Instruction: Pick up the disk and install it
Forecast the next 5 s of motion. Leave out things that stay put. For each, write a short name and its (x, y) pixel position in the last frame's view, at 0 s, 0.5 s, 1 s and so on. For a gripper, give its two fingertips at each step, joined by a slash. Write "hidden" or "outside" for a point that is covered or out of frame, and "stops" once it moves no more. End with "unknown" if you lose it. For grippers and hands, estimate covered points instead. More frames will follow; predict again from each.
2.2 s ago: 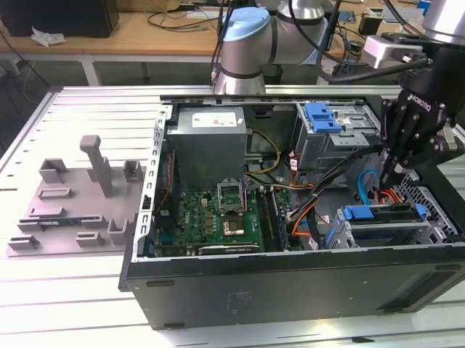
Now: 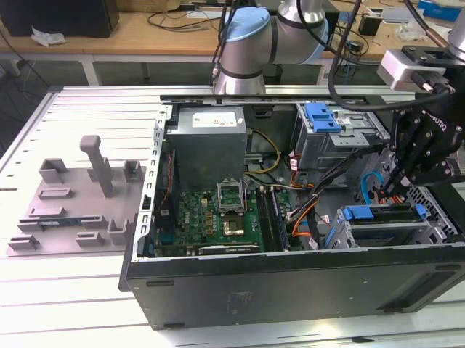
gripper: (393, 187)/(395, 191) (393, 188)/(396, 192) (394, 189)/(396, 193) (394, 191)/(396, 195) (393, 192)/(395, 196) (393, 192)/(395, 196) (393, 193)/(396, 197) (393, 194)/(395, 198) stops

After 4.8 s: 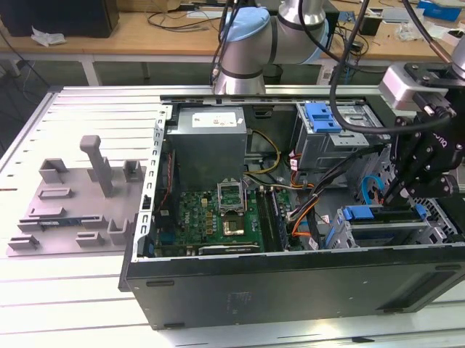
gripper: (393, 196)/(395, 200) (392, 198)/(394, 202) (392, 199)/(394, 203) (392, 199)/(394, 203) (392, 200)/(394, 204) (391, 201)/(393, 205) (390, 202)/(392, 206) (390, 203)/(392, 207) (390, 203)/(392, 207) (386, 198)/(393, 211) (389, 191)/(397, 206)

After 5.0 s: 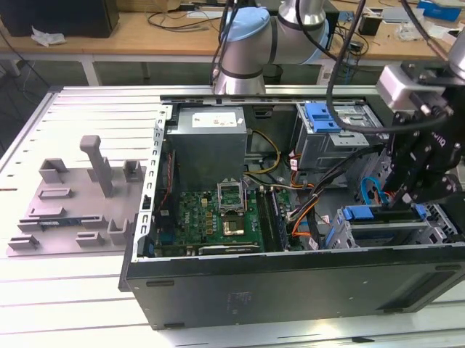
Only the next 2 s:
gripper: (389, 191)/(397, 206) (396, 179)/(405, 195) (399, 178)/(409, 194) (402, 186)/(411, 199) (399, 196)/(400, 196)

